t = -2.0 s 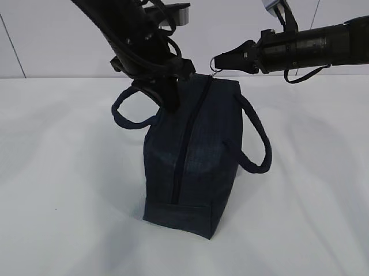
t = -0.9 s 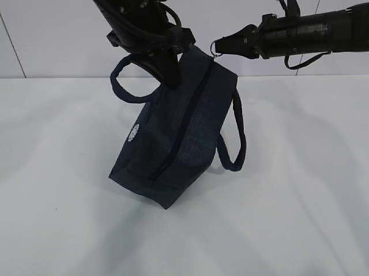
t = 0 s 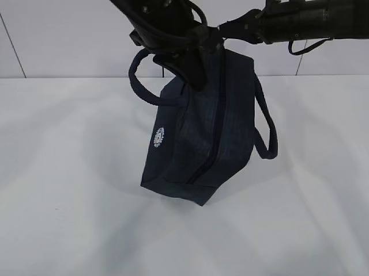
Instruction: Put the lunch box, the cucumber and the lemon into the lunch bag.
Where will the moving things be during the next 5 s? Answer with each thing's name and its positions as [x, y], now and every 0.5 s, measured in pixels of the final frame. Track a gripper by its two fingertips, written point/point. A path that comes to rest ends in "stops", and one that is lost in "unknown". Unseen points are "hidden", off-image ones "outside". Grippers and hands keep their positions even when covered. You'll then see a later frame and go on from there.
navy lunch bag: [202, 126] [206, 119] [210, 112] [203, 108] [195, 104] [194, 115] [181, 124] [175, 114] [186, 103] [196, 117] [187, 121]
robot's left gripper: [201, 85]/[201, 85] [214, 74]/[214, 74] [220, 52]/[220, 52] [212, 26]/[212, 26] [203, 23]/[204, 23] [202, 63]/[202, 63] [183, 62]/[183, 62] [176, 52]/[176, 52] [198, 39]/[198, 39] [187, 68]/[187, 68] [165, 88]/[174, 86]
robot's right gripper: [216, 34]/[216, 34] [221, 32]/[222, 32] [219, 32]/[219, 32] [215, 27]/[215, 27] [214, 27]/[214, 27] [219, 34]/[219, 34] [219, 33]/[221, 33] [219, 5]/[228, 7] outside outside outside

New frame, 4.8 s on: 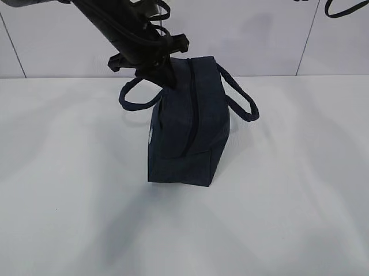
robot's left gripper: [173, 86]/[175, 85] [152, 87]/[172, 85] [114, 12]/[138, 12] outside outside outside stops

